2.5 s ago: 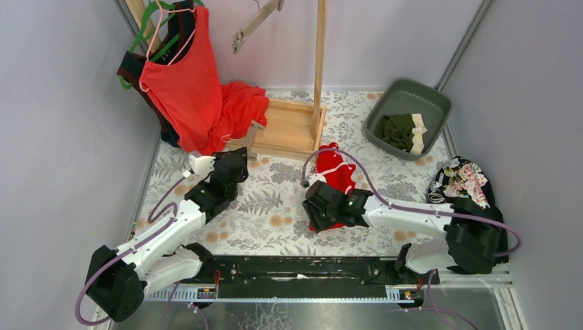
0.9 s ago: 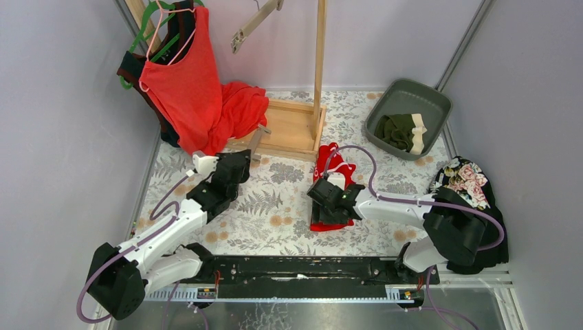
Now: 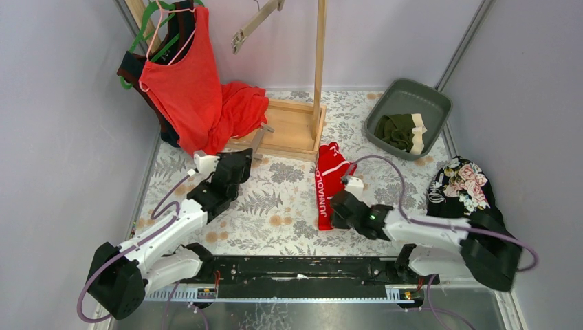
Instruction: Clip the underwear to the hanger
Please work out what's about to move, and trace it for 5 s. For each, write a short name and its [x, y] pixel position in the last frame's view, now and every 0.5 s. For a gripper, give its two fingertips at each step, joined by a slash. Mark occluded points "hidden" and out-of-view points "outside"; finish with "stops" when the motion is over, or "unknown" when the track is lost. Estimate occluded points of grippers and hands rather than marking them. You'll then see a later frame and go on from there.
red underwear with white trim: [333, 185] [334, 177] [324, 170] [320, 163] [319, 157] [320, 155] [320, 158] [318, 159] [314, 160] [311, 165] [307, 164]
wooden clip hanger: [258, 142] [265, 138] [262, 136] [264, 136] [271, 141] [273, 142] [272, 143] [270, 140] [270, 134] [270, 129] [267, 128]
robot's left gripper: [250, 154]/[251, 151] [255, 151]/[255, 148] [251, 149]/[251, 147] [253, 151]/[253, 149] [256, 157]/[256, 155] [255, 158]/[255, 155] [254, 162]/[254, 159] [260, 152]/[261, 150] [262, 143]/[262, 140] stops
robot's right gripper: [331, 217]/[331, 217] [329, 191]/[329, 191] [310, 169]/[310, 169] [309, 144]/[309, 144] [309, 135]/[309, 135] [317, 129]/[317, 129] [316, 137]/[316, 137] [306, 139]/[306, 139] [294, 143]/[294, 143] [292, 145]/[292, 145] [290, 139]/[290, 139]

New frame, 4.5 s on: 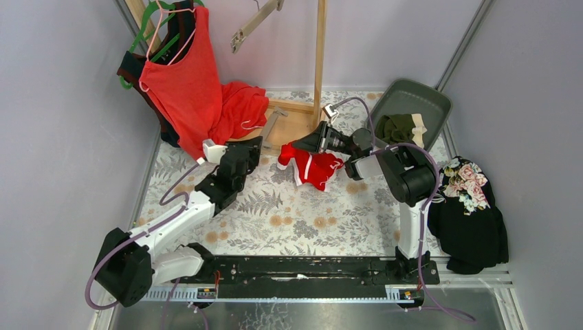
red underwear with white trim: [311, 165] [307, 164] [307, 165] [307, 165] [308, 166] [305, 170] stops
wooden clip hanger: [270, 129] [266, 128] [262, 127] [261, 125] [263, 122] [267, 121] [270, 121] [275, 122] stops
robot's right gripper: [292, 144]/[292, 144] [290, 138]/[290, 138] [290, 140]/[290, 140] [291, 140]/[291, 140] [290, 140]/[290, 140] [290, 153]/[290, 153] stops

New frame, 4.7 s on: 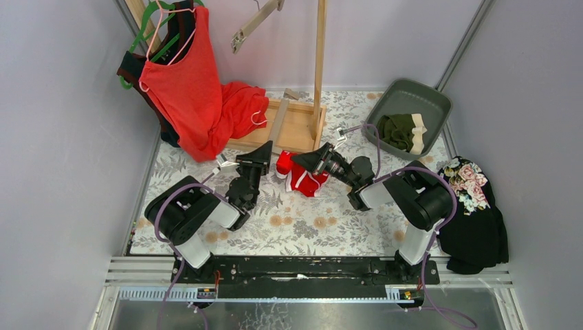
red underwear with white trim: [303, 173] [303, 173] [303, 173] [303, 173] [303, 173] [303, 173] [303, 173] [303, 175] [307, 176] [314, 175] [318, 177]
robot's right gripper: [292, 156]/[292, 156] [292, 156]/[292, 156] [292, 156]/[292, 156] [292, 156]/[292, 156] [292, 156]/[292, 156] [292, 156]/[292, 156] [291, 155]/[291, 155] [293, 160]/[293, 160] [309, 152]/[309, 152] [313, 158]/[313, 158] [320, 184]/[321, 185]

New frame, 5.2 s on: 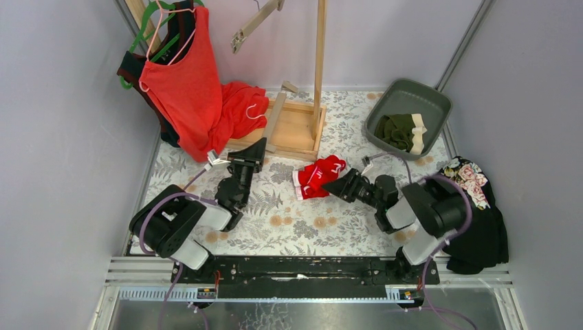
red underwear with white trim: [319, 178] [316, 179] [316, 178] [315, 178] [314, 178] [313, 179] [313, 180] [313, 179] [312, 179] [314, 174] [318, 160]
robot's right gripper: [322, 185]/[326, 187] [322, 168]/[336, 169] [323, 183]/[336, 183] [319, 178]/[330, 177] [319, 174]/[321, 174] [314, 174]/[323, 172] [312, 174]/[316, 174] [311, 169]/[318, 167] [315, 169]/[315, 169] [312, 162]/[312, 162] [318, 141]/[318, 141]

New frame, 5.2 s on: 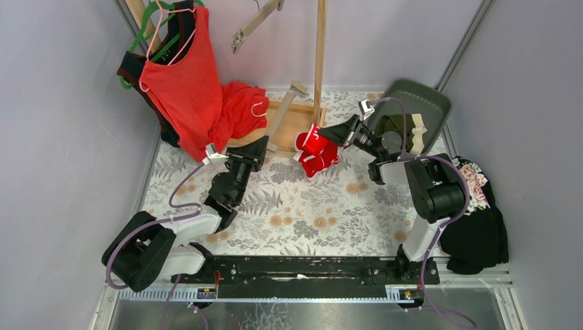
red underwear with white trim: [317, 152] [312, 155] [308, 159] stops
wooden clip hanger: [281, 115] [288, 109] [290, 109] [292, 109] [293, 108] [294, 107] [299, 108] stops
robot's left gripper: [267, 138]/[267, 137] [276, 131]/[276, 130] [279, 132]/[279, 130] [282, 133]/[282, 131] [283, 131]/[283, 130] [284, 130]/[284, 129] stops
robot's right gripper: [318, 131]/[318, 131] [313, 134]/[313, 134] [305, 140]/[305, 140] [302, 137]/[302, 137] [301, 135]/[301, 135] [298, 138]/[298, 138] [298, 139]/[298, 139] [297, 137]/[297, 137] [298, 134]/[298, 134] stops

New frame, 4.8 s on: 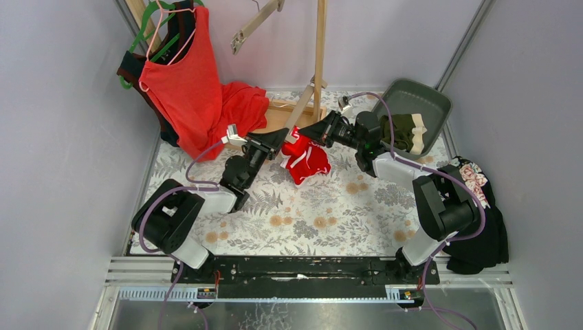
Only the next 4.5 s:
red underwear with white trim: [305, 157] [305, 157] [305, 157] [305, 161] [305, 172] [302, 183] [302, 183] [304, 186] stops
wooden clip hanger: [301, 108] [299, 110] [298, 112] [296, 116] [293, 134] [292, 151] [292, 156] [290, 165] [289, 172] [289, 172]
robot's left gripper: [287, 130]/[287, 129] [287, 130]/[287, 129] [290, 132]/[290, 129] [288, 138]/[289, 136] [285, 149]/[285, 146] [280, 168]/[281, 165] [263, 178]/[271, 168] [261, 158]/[268, 148] [267, 149]/[271, 140] [269, 149]/[271, 139]
robot's right gripper: [299, 132]/[299, 132] [299, 132]/[299, 132] [298, 132]/[298, 132] [298, 134]/[298, 134] [296, 152]/[296, 152] [295, 170]/[295, 170] [296, 175]/[296, 175] [303, 186]/[310, 188] [298, 168]/[308, 169] [286, 160]/[295, 160]

